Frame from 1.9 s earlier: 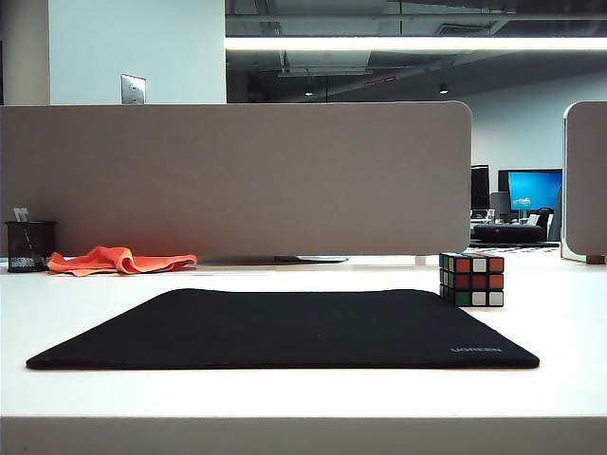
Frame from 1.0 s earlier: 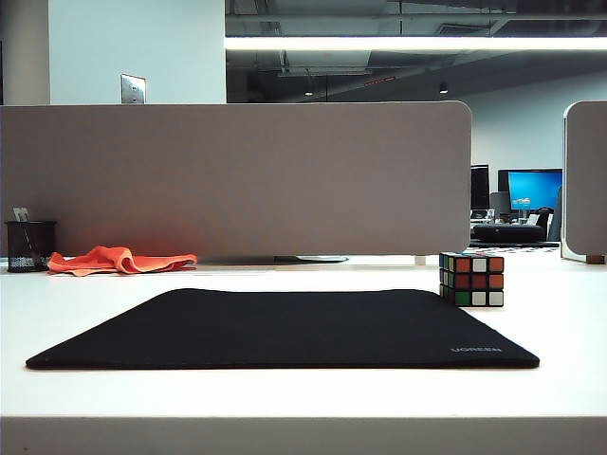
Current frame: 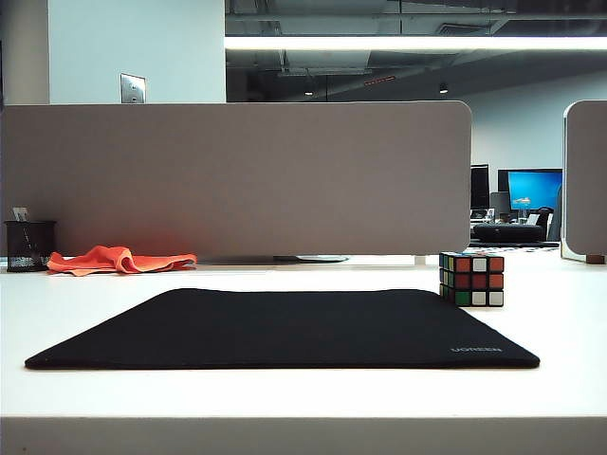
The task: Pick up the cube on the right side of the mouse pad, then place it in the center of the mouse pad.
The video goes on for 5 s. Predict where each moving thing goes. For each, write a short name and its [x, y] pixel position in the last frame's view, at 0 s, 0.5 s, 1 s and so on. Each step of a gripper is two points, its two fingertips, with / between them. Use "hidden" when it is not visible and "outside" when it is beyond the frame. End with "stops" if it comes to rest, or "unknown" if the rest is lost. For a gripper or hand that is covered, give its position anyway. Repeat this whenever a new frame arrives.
Rubik's cube: [471, 280] [471, 280] [471, 280] [471, 280] [471, 280] [471, 280] [471, 280] [471, 279] [460, 234] [383, 181] [330, 202]
robot's left gripper: outside [15, 49]/[30, 45] [54, 60]/[71, 54] [87, 108]/[119, 97] [87, 126]/[128, 112] [90, 107]/[130, 92] [92, 114]/[131, 98] [90, 118]/[130, 102] stops
robot's right gripper: outside outside outside/[597, 14] [470, 131]/[534, 146] [432, 220]/[494, 230] [445, 251]/[507, 253] [436, 269]/[498, 273] [447, 270]/[496, 272] [439, 227]/[483, 230] [371, 156]/[411, 170] [302, 173]/[342, 179]

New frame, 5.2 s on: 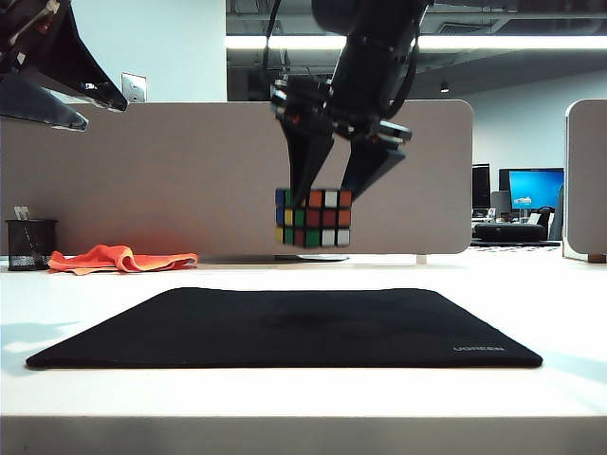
Rubik's cube: [314, 218] [322, 267] [327, 288] stops
robot's left gripper: [89, 123]/[129, 107] [89, 122]/[129, 106] [89, 121]/[129, 106] [90, 121]/[129, 106] [90, 121]/[129, 106] [83, 131]/[122, 118] [86, 130]/[86, 130] [17, 86]/[17, 86] outside outside outside
robot's right gripper: [296, 207]/[337, 211] [301, 257]/[343, 258] [314, 217]/[335, 218] [428, 57]/[429, 57] [466, 85]/[467, 85] [486, 101]/[487, 101] [521, 82]/[522, 82] [568, 10]/[569, 10] outside outside outside

